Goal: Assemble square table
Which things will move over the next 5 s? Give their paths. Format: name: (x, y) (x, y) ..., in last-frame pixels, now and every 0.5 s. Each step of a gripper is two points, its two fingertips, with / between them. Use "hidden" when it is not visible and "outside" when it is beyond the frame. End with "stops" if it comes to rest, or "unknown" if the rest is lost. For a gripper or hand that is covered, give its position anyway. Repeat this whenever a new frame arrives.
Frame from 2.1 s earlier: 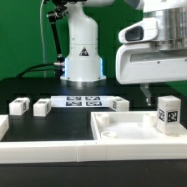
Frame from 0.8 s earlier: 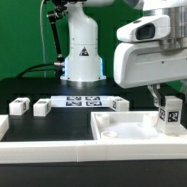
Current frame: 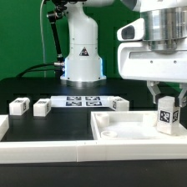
gripper: (163, 103)/(178, 105) (165, 103)/(177, 106) (155, 103)/(185, 106) (154, 106)/outside (155, 108)/outside (157, 108)/(185, 103) (164, 106)/(179, 105) (163, 106)/(179, 106) (166, 104)/(179, 107) (163, 103)/(184, 108) (157, 104)/outside

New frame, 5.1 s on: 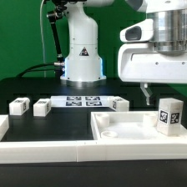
gripper: (156, 104)/outside (155, 105)/outside (155, 107)/(185, 102) (163, 106)/(177, 104) (161, 105)/(177, 105) (164, 103)/(178, 106) (163, 104)/(176, 107) (154, 104)/outside (152, 104)/outside (153, 109)/(185, 105) (158, 109)/(179, 105)

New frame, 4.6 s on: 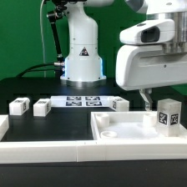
gripper: (155, 109)/(185, 105) (161, 109)/(177, 105) (163, 108)/(176, 106) (162, 107)/(178, 107) (165, 105)/(178, 108) (163, 106)/(177, 108) (155, 104)/outside (154, 106)/outside (155, 108)/(185, 104) (160, 108)/(180, 104) (165, 106)/(177, 105)

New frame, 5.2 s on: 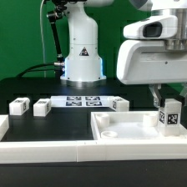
white table leg: (170, 118) (168, 118) (155, 117) (157, 117) (159, 117) stops
white square tabletop: (135, 129) (134, 129) (124, 124) (126, 125) (128, 127) stops
gripper: (164, 106)/(178, 105) (162, 105)/(178, 106) (151, 103)/(166, 106) (146, 99)/(179, 104) (141, 99)/(176, 102) (141, 100)/(176, 102) (139, 101)/(173, 102) (145, 100)/(176, 100) (142, 96)/(171, 96) (136, 98)/(160, 96) (132, 97)/(156, 95)

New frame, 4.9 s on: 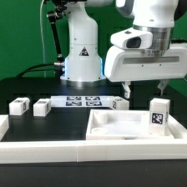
white table leg: (120, 104) (120, 104) (120, 104) (120, 104) (120, 104) (120, 104) (120, 104) (119, 104) (118, 104) (118, 104) (117, 99)
gripper: (133, 97)/(157, 95) (127, 99)/(150, 97) (124, 100)/(146, 97) (124, 100)/(145, 96) (117, 98)/(139, 95) (115, 99)/(137, 95) (113, 101)/(135, 98) (112, 106)/(134, 102) (112, 107)/(130, 104) (116, 106)/(126, 104) (116, 102)/(126, 101)

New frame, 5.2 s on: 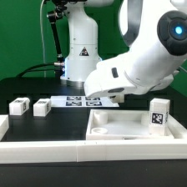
white table leg: (116, 96) (115, 95) (113, 91) (112, 87) (106, 92) (100, 92) (98, 92) (96, 95) (91, 100) (95, 106) (100, 108)
gripper: (114, 96)/(124, 94) (112, 94)/(123, 93) (110, 81)/(122, 79) (108, 78)/(120, 77) (103, 76)/(116, 76) (90, 68)/(104, 69) (90, 70)/(105, 72) (91, 72)/(105, 73) (81, 80)/(96, 81) (90, 83)/(105, 83) (92, 88)/(107, 89)

